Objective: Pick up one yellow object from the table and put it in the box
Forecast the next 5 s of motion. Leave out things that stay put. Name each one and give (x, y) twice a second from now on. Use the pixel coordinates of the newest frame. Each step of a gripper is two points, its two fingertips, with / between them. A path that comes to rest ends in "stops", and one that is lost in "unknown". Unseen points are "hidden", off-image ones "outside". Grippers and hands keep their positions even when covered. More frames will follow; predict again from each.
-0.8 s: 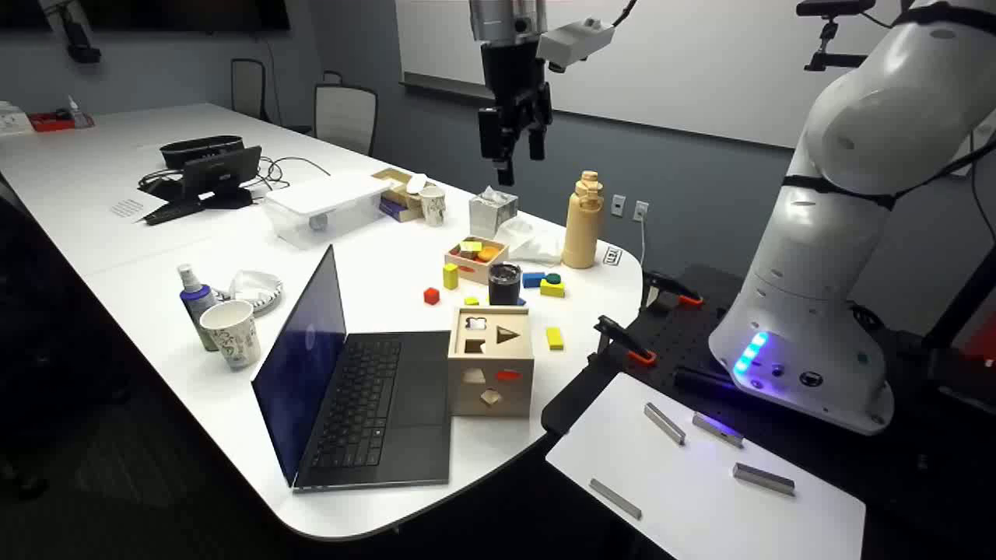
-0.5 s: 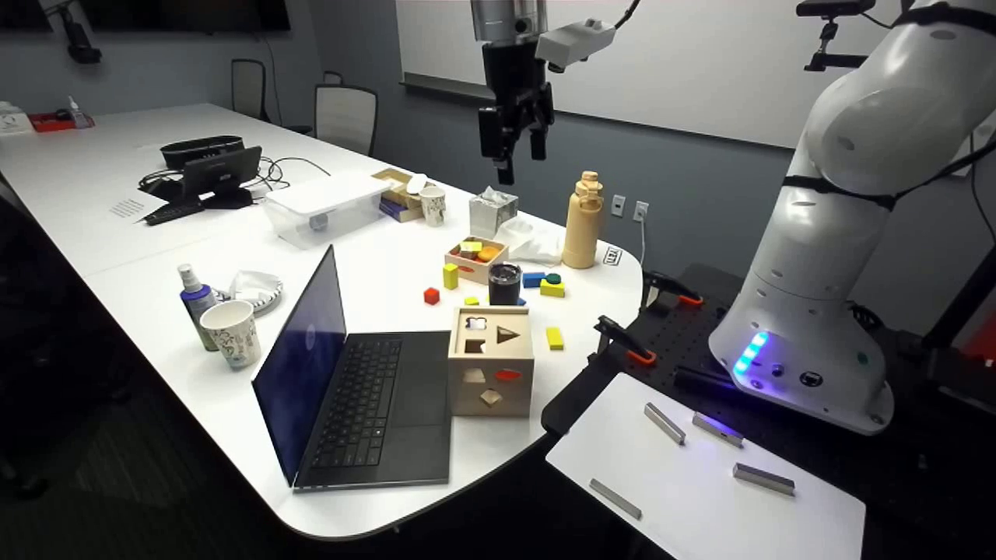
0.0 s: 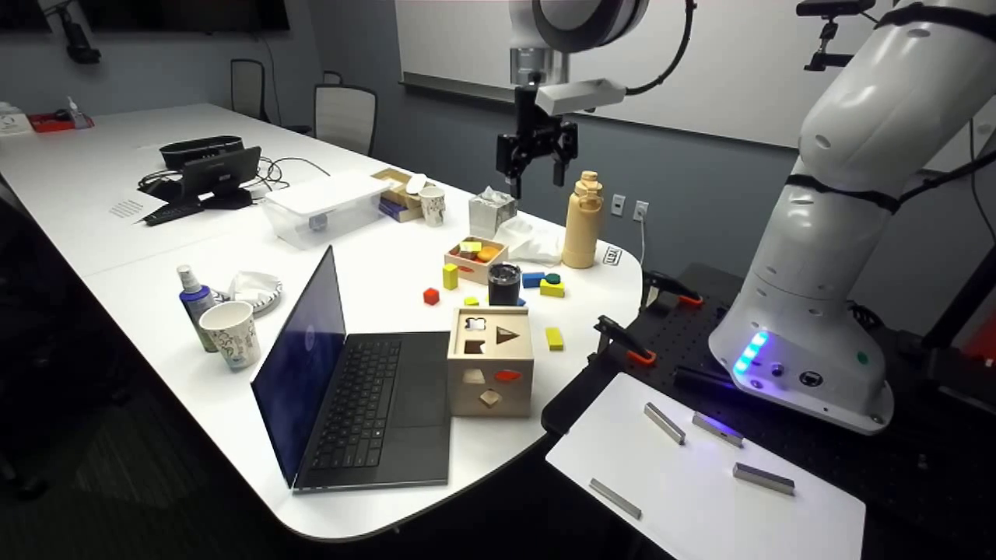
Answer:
yellow rectangular block: (554, 338) (554, 338) (554, 338) (554, 338) (554, 338) (554, 338) (554, 338) (550, 334) (551, 294) (523, 229) (496, 195)
gripper: (555, 185)/(516, 197) (568, 252)/(526, 254) (590, 287)/(549, 284) (599, 335)/(558, 329) (594, 347)/(554, 340) (580, 339)/(542, 331) (567, 339)/(537, 333) (557, 336)/(543, 334) (562, 304)/(549, 302) (530, 232)/(517, 229) (499, 197)/(487, 194)

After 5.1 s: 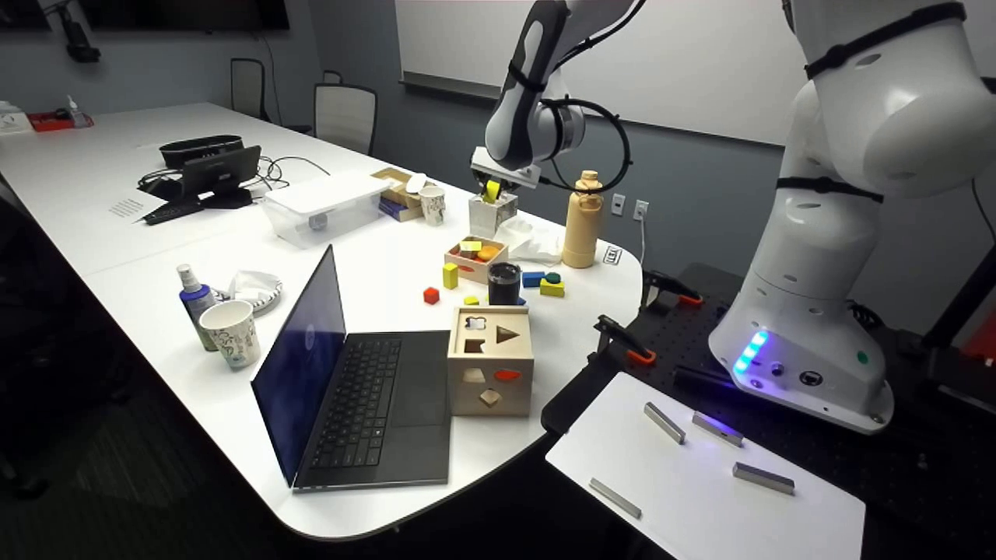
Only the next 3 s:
yellow rectangular block: (492, 191) (486, 193) (487, 216) (486, 226) (487, 235) (490, 242) (493, 249)
gripper: (497, 195)/(485, 192) (492, 197)/(480, 194) (494, 220)/(483, 217) (492, 233)/(481, 230) (493, 236)/(478, 233) (501, 236)/(471, 229) (495, 220)/(463, 213)

